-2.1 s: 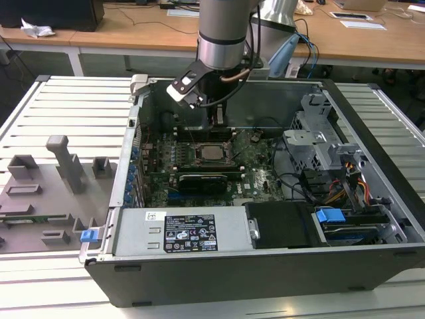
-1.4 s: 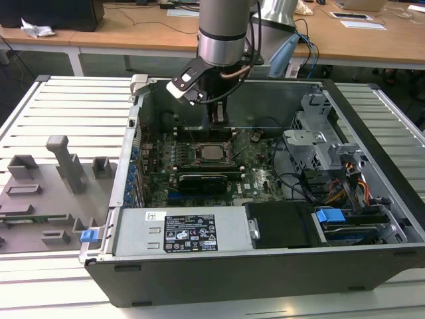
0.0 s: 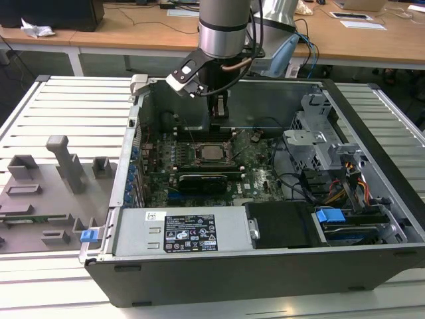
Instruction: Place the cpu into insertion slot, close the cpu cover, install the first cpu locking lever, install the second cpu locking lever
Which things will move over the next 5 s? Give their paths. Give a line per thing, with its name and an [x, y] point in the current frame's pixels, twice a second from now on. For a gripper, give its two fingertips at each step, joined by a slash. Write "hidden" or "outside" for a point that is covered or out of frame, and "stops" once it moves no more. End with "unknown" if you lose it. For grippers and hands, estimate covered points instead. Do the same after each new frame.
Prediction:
gripper: [214, 132]/[214, 132] [214, 131]/[214, 131] [214, 131]/[214, 131] [214, 130]/[214, 130] [214, 127]/[214, 127] [215, 124]/[215, 124] [217, 124]/[216, 124] stops

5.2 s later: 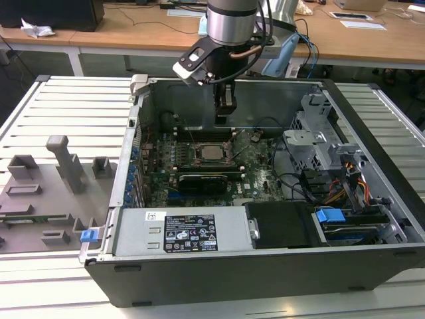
gripper: [220, 124]/[220, 124] [221, 124]/[221, 124] [222, 124]/[222, 124] [223, 124]/[223, 124] [223, 124]/[223, 124] [224, 124]/[224, 124] [225, 124]/[225, 124] [227, 124]/[227, 124] [228, 124]/[228, 124] stops

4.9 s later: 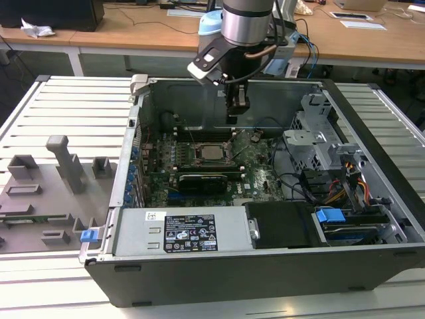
gripper: [231, 124]/[231, 124] [233, 124]/[233, 124] [235, 124]/[235, 124] [239, 124]/[239, 124] [239, 124]/[239, 124] [239, 124]/[239, 124] [239, 124]/[239, 124] [240, 124]/[240, 124] stops

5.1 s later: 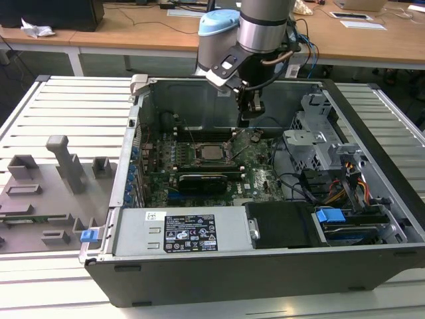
gripper: [242, 128]/[242, 127] [244, 128]/[244, 128] [245, 129]/[245, 129] [248, 130]/[248, 130] [249, 132]/[249, 132] [252, 133]/[252, 133] [254, 134]/[254, 134] [255, 135]/[255, 135] stops

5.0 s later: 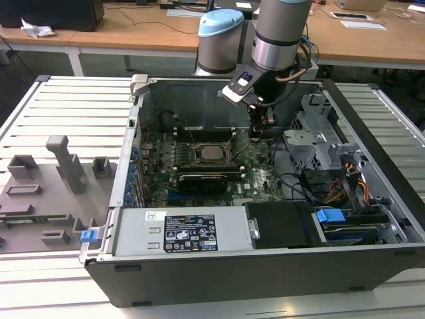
gripper: [253, 137]/[253, 137] [252, 137]/[252, 137] [252, 137]/[252, 137] [251, 137]/[251, 137] [250, 137]/[250, 137] [248, 137]/[248, 137] [248, 137]/[247, 137] [247, 137]/[247, 137] stops

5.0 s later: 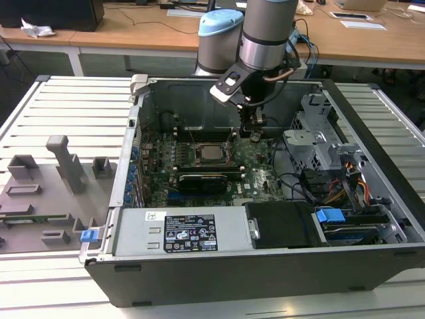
metal CPU socket cover: [232, 141] [231, 141] [230, 141] [229, 141] [227, 141] [219, 147] [214, 151] stops
gripper: [244, 137]/[244, 137] [244, 138]/[244, 137] [243, 138]/[243, 138] [239, 138]/[239, 138] [237, 138]/[237, 138] [235, 139]/[235, 138] [232, 139]/[232, 139] [230, 140]/[230, 140] [228, 142]/[228, 142] [225, 143]/[225, 142] [222, 143]/[222, 143]

